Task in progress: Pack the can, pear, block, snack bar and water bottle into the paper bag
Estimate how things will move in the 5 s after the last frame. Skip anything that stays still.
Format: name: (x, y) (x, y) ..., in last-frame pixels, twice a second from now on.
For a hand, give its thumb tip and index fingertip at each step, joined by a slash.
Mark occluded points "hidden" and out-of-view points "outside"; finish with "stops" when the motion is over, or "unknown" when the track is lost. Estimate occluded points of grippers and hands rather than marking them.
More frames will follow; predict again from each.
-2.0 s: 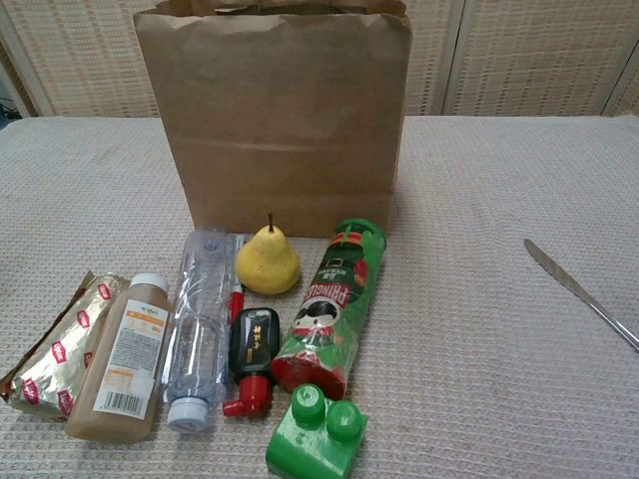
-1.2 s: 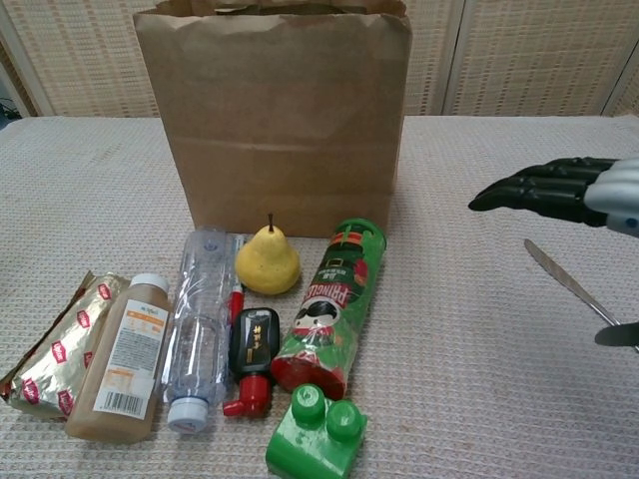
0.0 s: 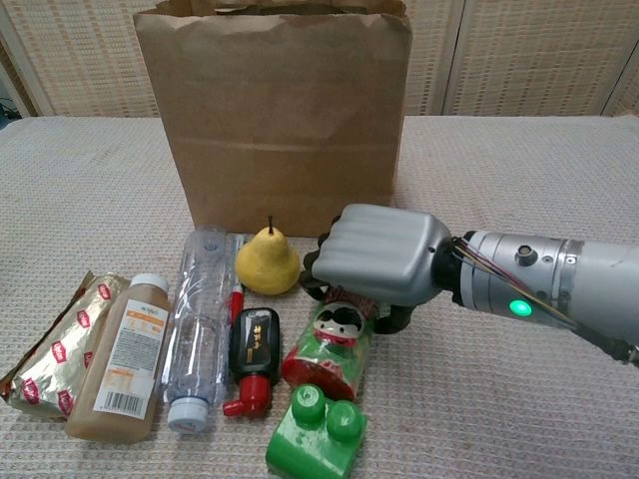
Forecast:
green Pringles can: (339, 307) (330, 251) hidden hidden (290, 5) hidden hidden hidden hidden hidden hidden
yellow pear: (268, 261) (268, 261) (268, 261) (268, 261) (268, 261) (268, 261) (268, 261) (268, 261) (268, 261) (263, 262) (224, 165)
right robot hand: (376, 327)/(318, 296) (373, 268)/(313, 222) outside outside outside outside (327, 12)/(270, 0) (394, 264)/(304, 150) (303, 300)/(246, 209) (280, 294)/(245, 239) (232, 210)/(201, 135)

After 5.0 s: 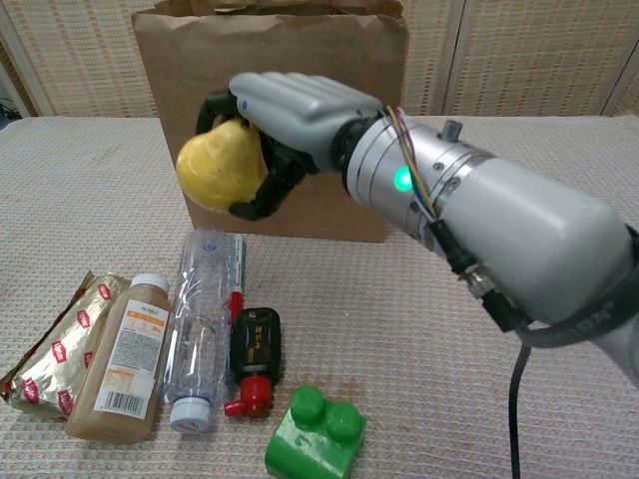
yellow pear: (224, 165) hidden (313, 4) hidden hidden hidden hidden hidden hidden hidden hidden
green toy block: (316, 437) (316, 437) (316, 437) (316, 437) (316, 437) (316, 437) (316, 437) (316, 437) (328, 438) (390, 408) (380, 248)
right robot hand: (232, 210)/(201, 135) outside (339, 16)/(298, 0) outside (373, 47)/(290, 0) (406, 242)/(268, 153) (409, 440)/(220, 344) (403, 473)/(206, 426) (401, 477)/(264, 456) (405, 454)/(380, 424) (374, 292)/(387, 255)

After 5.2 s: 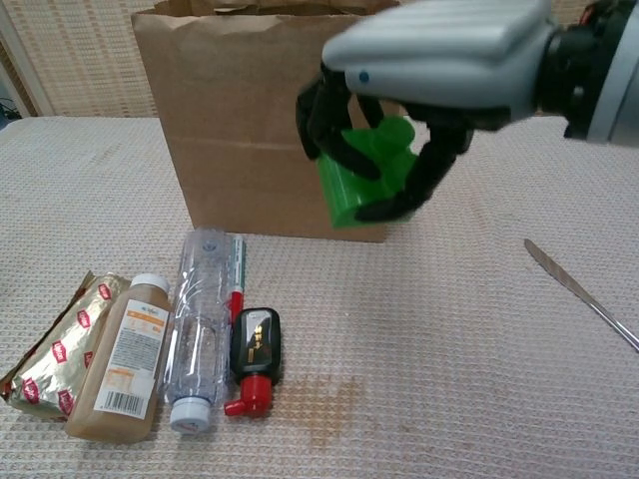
green toy block: (368, 172) hidden (334, 5) hidden hidden hidden hidden hidden hidden hidden hidden
gold foil snack bar: (67, 347) (67, 347) (67, 347) (67, 347) (67, 347) (67, 347) (67, 347) (67, 347) (67, 347) (72, 348) (83, 321)
brown juice bottle: (123, 361) (123, 361) (123, 361) (123, 361) (123, 361) (123, 361) (123, 361) (123, 361) (123, 361) (131, 360) (145, 360)
left robot hand: outside outside outside outside outside outside outside (0, 409)/(34, 312) (0, 421)/(67, 311) (32, 412)/(103, 311) (41, 363)/(103, 298)
right robot hand: (357, 215)/(377, 175) outside (327, 14)/(324, 0) outside outside outside outside outside outside outside outside

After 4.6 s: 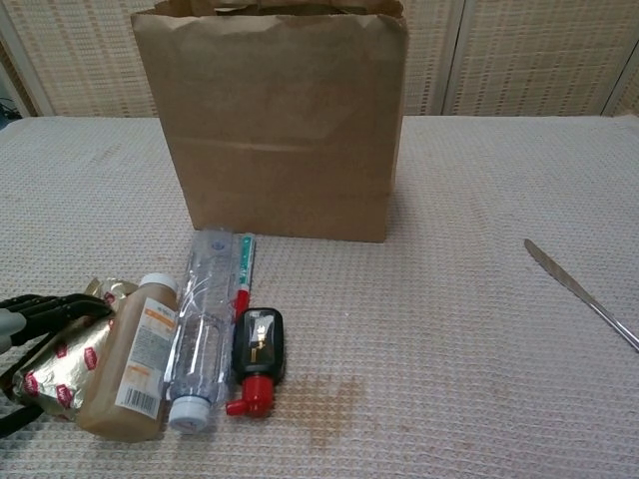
gold foil snack bar: (74, 348) (85, 314) (35, 144) hidden hidden (287, 6) (268, 12) hidden hidden hidden hidden
brown juice bottle: (133, 360) (148, 360) stops
left robot hand: (40, 409)/(110, 311) (42, 351)/(101, 295) outside outside outside outside outside outside outside (4, 180)/(76, 130) (133, 237)/(227, 222)

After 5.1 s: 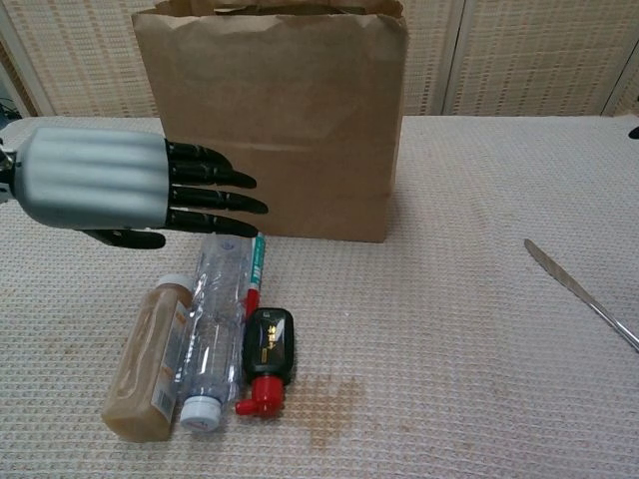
clear water bottle: (216, 327) (216, 327) (216, 327) (199, 343) (181, 345) (172, 259) (35, 12) hidden hidden hidden (258, 6)
brown juice bottle: (151, 360) (151, 360) (151, 360) (117, 370) (92, 379) stops
left robot hand: (164, 241)/(257, 233) (204, 251)/(290, 252) (187, 258)/(270, 256) (165, 275)/(242, 275) (146, 279)/(218, 279) (129, 216)/(197, 202) outside outside outside outside outside
right robot hand: (637, 235)/(630, 135) (637, 239)/(631, 140) (637, 242)/(630, 143) (637, 243)/(629, 143) (637, 242)/(630, 142) (637, 241)/(635, 140) (637, 241)/(635, 140) (637, 250)/(631, 150) (637, 254)/(632, 154) stops

